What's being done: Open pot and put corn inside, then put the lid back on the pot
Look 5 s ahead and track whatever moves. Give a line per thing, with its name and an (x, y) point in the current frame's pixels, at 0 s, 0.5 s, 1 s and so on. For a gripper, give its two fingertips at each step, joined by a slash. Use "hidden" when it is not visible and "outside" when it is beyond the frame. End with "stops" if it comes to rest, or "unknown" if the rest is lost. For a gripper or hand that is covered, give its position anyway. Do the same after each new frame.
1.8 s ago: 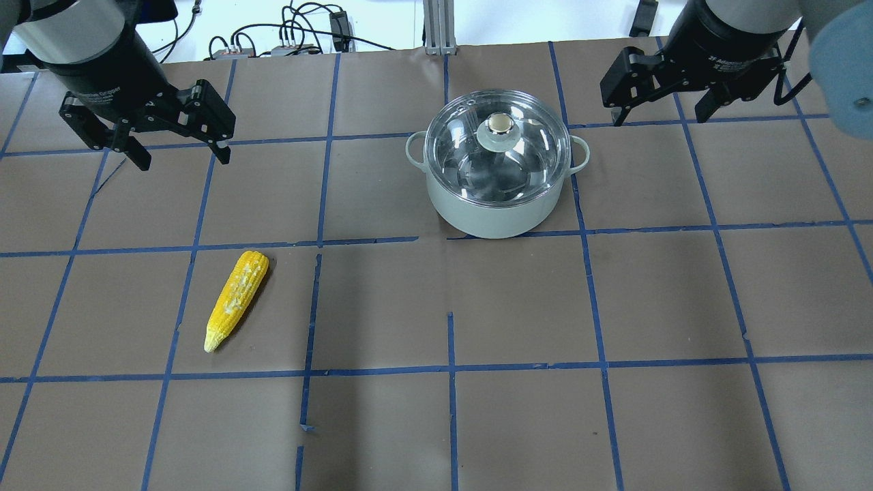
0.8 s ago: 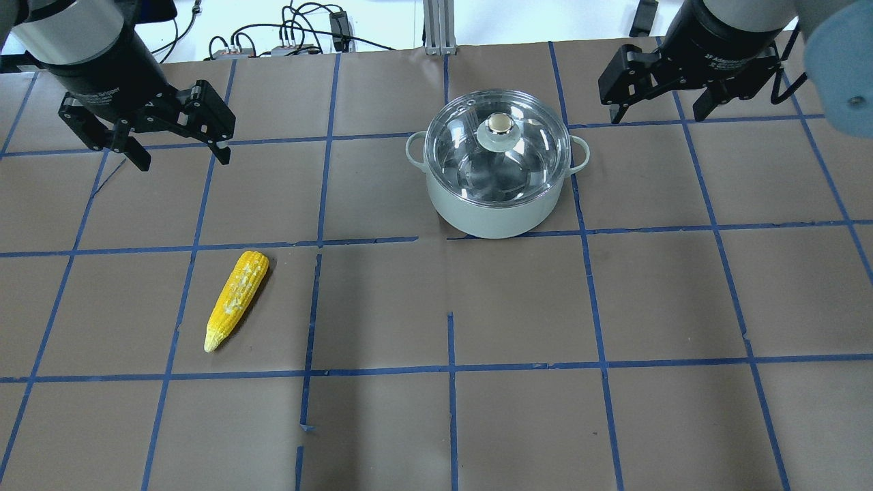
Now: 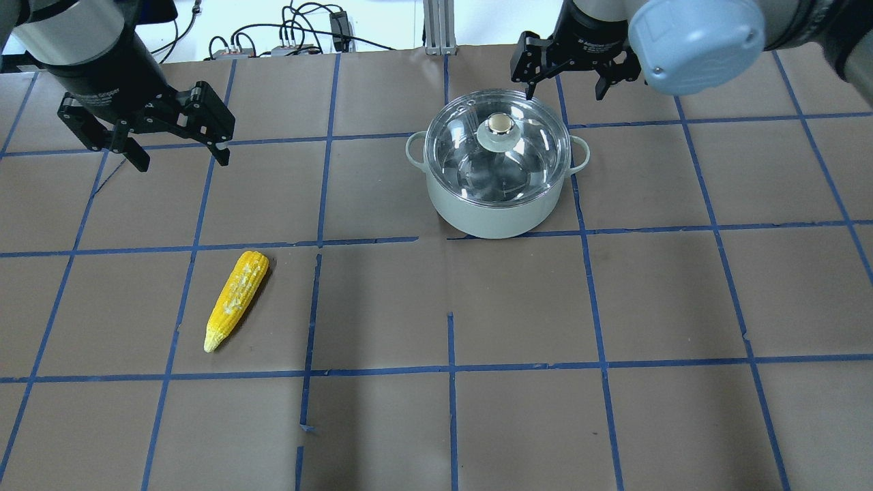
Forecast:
yellow corn cob: (237, 299) (237, 299) (237, 299) (237, 299) (237, 299) (237, 299) (237, 299) (238, 299) (239, 290) (232, 269) (227, 231)
robot's left gripper: (150, 165)/(223, 159) (149, 170)/(223, 165) (146, 205)/(216, 202) (148, 240)/(206, 236) (179, 277)/(229, 277) (200, 297)/(246, 300) (210, 308)/(254, 311) (218, 303)/(249, 306) (227, 293)/(245, 294) (219, 279)/(237, 280) (217, 239)/(237, 239)
robot's right gripper: (527, 97)/(591, 98) (491, 108)/(550, 105) (482, 124)/(538, 119) (467, 112)/(522, 108) (469, 109)/(523, 107) (472, 119)/(523, 116) (472, 127)/(524, 124) (472, 129)/(523, 125) (476, 137)/(520, 134) (484, 138)/(513, 136) (483, 130)/(512, 128)

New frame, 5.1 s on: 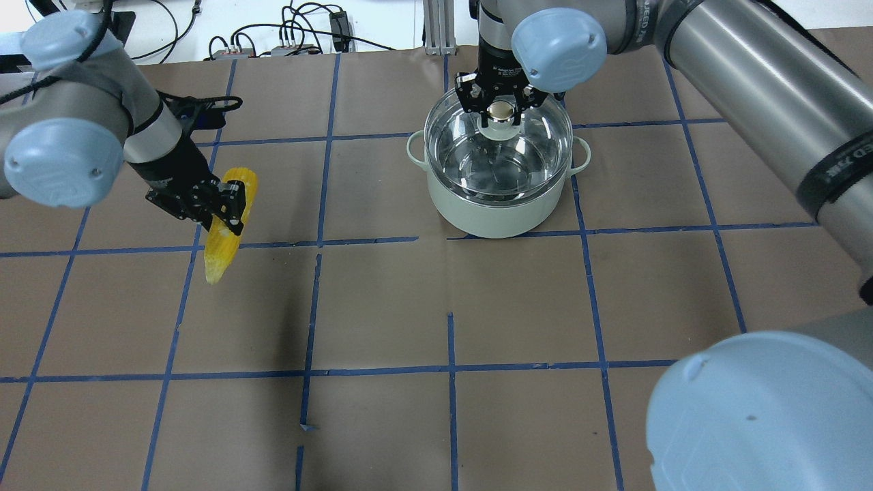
yellow corn cob: (228, 222) (278, 165) (356, 135) (395, 131) (432, 134) (461, 145) (473, 151) (485, 157) stops
glass pot lid: (498, 138) (509, 95) (539, 64) (579, 62) (618, 62) (649, 62) (664, 61) (679, 59) (684, 58) (662, 53) (585, 66)
robot's left gripper: (217, 231)/(237, 231) (260, 172)/(283, 172) (346, 141)/(368, 139) (385, 134)/(407, 131) (413, 137)/(434, 132) (455, 153)/(472, 151) (470, 156)/(484, 155) (462, 140)/(504, 135) (425, 139)/(476, 132) (309, 154)/(365, 146) (224, 152)/(292, 145)
robot's right gripper: (483, 126)/(512, 124) (491, 83)/(523, 82) (519, 47)/(555, 43) (545, 40)/(586, 36) (606, 43)/(647, 39) (630, 43)/(672, 39) (637, 42)/(680, 39) (657, 37)/(700, 35) (664, 35)/(707, 34) (643, 29)/(686, 27) (562, 45)/(601, 41)

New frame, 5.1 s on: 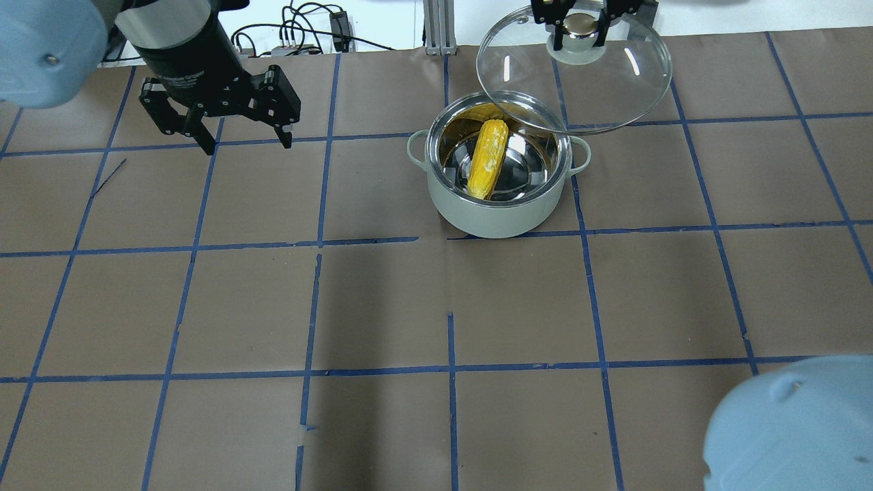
glass pot lid: (574, 68) (524, 83) (504, 87) (494, 100) (495, 106) (497, 111) (498, 119) (499, 130) (500, 141) stops
robot's left gripper: (217, 150)/(287, 143) (185, 143)/(256, 136) (174, 142)/(247, 135) (173, 143)/(245, 136) (174, 147)/(246, 141) stops
robot's right gripper: (554, 49)/(592, 46) (502, 69)/(536, 65) (488, 73)/(519, 69) (476, 91)/(505, 87) (479, 104)/(507, 100) (480, 108)/(509, 103) (482, 104)/(511, 99) (483, 117)/(513, 112) (485, 134)/(514, 129) stops

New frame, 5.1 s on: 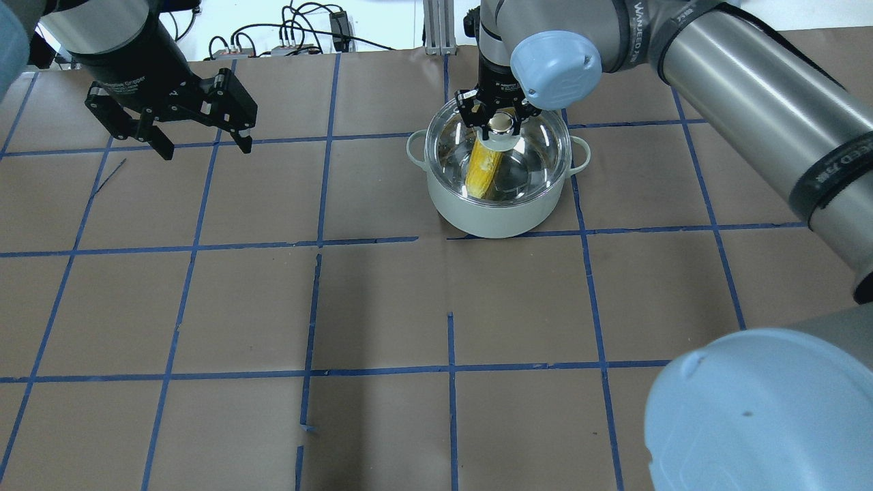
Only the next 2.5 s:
robot's right gripper: (483, 139)/(511, 135) (478, 135)/(518, 128) (520, 91)/(580, 86) (590, 117)/(657, 114) (625, 130)/(699, 126) (633, 113)/(710, 109)

